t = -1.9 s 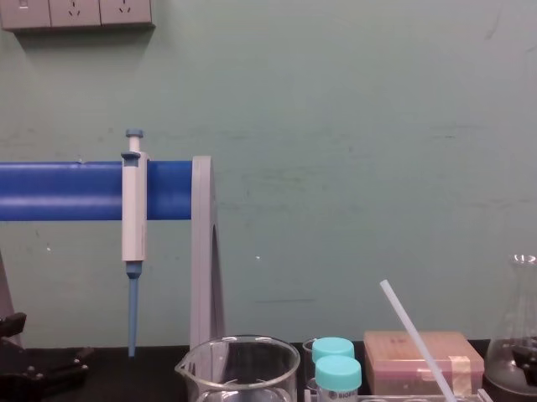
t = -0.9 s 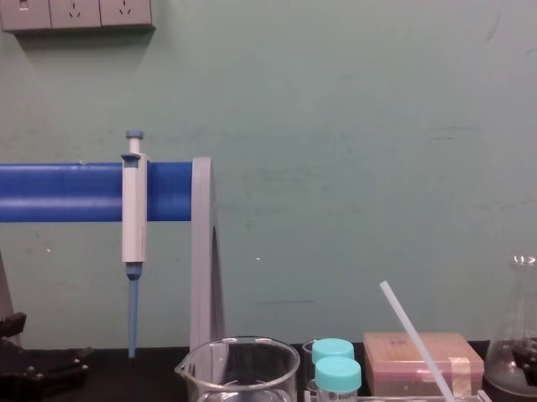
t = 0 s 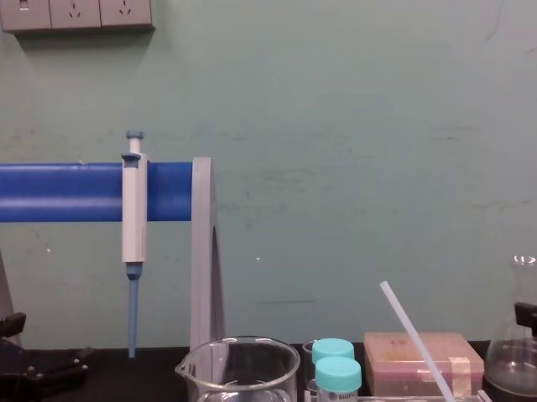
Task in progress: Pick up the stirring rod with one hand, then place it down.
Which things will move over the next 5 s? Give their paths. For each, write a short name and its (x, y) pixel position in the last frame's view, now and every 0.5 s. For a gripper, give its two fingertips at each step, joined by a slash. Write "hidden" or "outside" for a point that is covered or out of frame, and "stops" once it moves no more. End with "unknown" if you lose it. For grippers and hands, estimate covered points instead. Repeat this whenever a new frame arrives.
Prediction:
translucent white stirring rod: (442, 382) (442, 382) (442, 382) (442, 382) (442, 382) (442, 382) (441, 382) (446, 363) (460, 346) (473, 291) (482, 189)
right gripper: (535, 326)/(518, 313) (462, 317)/(503, 306) (412, 353)/(446, 331) (405, 354)/(434, 333) (397, 356)/(422, 336) (399, 354)/(418, 339) (408, 349)/(419, 342) (417, 326)/(428, 321) (435, 307)/(449, 303) (455, 245)/(471, 243) (471, 139)/(487, 139)

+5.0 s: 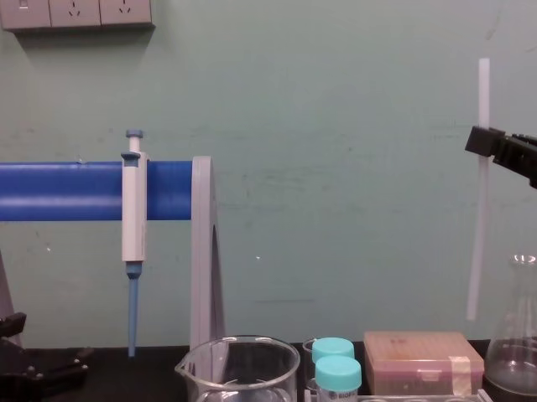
translucent white stirring rod: (482, 189) (482, 193) (479, 198) (478, 204) (477, 207) (476, 209) (476, 212) (476, 215) (482, 245) (480, 277) (469, 301)
right gripper: (471, 139)/(487, 139) (468, 143)/(485, 143) (465, 149)/(481, 149) (463, 155)/(479, 155) (462, 157)/(478, 156) (461, 160)/(477, 159) (461, 162)/(477, 162) (461, 165)/(477, 164) (466, 195)/(482, 194) (462, 229)/(477, 228) (452, 255)/(466, 253)

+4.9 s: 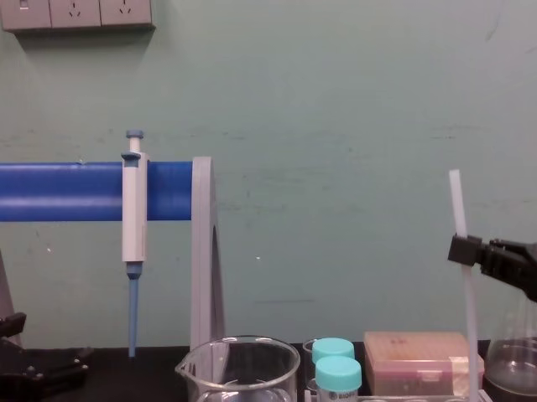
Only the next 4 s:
translucent white stirring rod: (470, 295) (465, 323) (460, 352) (454, 369) (446, 375) (438, 383) stops
right gripper: (453, 249)/(467, 247) (446, 279)/(460, 277) (440, 309)/(453, 306) (433, 328)/(446, 323) (427, 330)/(443, 319) (434, 313)/(463, 295) (463, 292)/(498, 277) (487, 314)/(502, 303) (511, 337)/(505, 329)

